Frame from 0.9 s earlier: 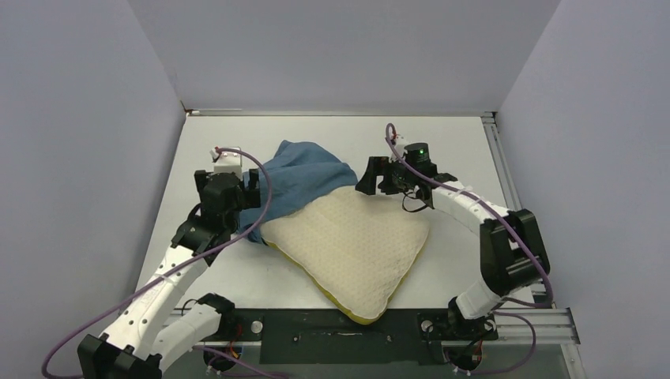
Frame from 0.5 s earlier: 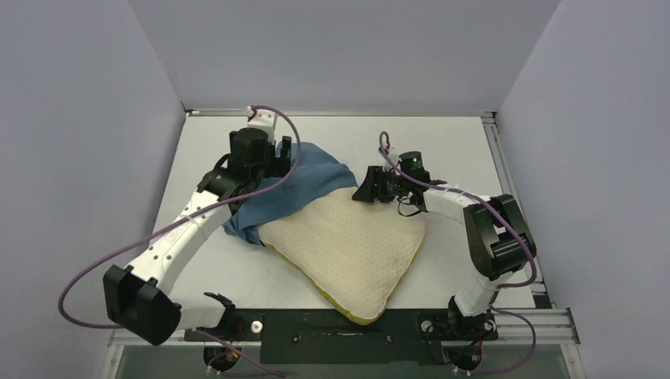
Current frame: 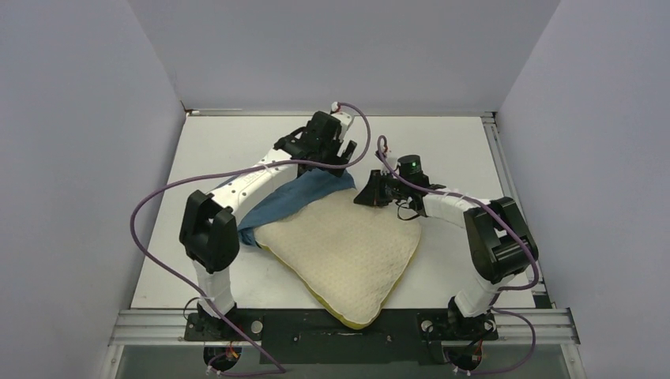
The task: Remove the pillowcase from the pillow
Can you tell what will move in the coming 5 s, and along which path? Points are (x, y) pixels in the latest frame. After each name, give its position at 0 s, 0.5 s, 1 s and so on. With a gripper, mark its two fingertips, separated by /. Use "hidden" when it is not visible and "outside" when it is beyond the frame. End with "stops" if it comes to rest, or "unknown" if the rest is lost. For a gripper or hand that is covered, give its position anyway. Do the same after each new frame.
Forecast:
cream quilted pillow: (338, 244) (338, 244) (338, 244) (340, 244) (350, 240) (367, 229) (375, 223) (391, 219) stops
blue pillowcase: (291, 191) (280, 193) (269, 202) (255, 222) (253, 226) (261, 222) (262, 219) (261, 214) (271, 216) (284, 219) (284, 215)
robot's left gripper: (314, 154)/(339, 166) (330, 170)/(334, 172) (308, 157)/(308, 157) (266, 155)/(266, 155) (247, 162)/(247, 162) (239, 167)/(239, 167) (213, 173)/(213, 173) (199, 175)/(199, 175) (245, 166)/(245, 166) (258, 155)/(273, 159) (220, 144)/(256, 140)
robot's right gripper: (354, 201)/(354, 200) (354, 200)/(354, 200) (355, 195)/(355, 195) (355, 194)/(355, 193) (366, 193)/(367, 193) (398, 187)/(398, 187) (410, 184)/(411, 184) (436, 194)/(437, 194) (441, 196)/(441, 196) (435, 197)/(438, 199) (453, 178)/(476, 197)

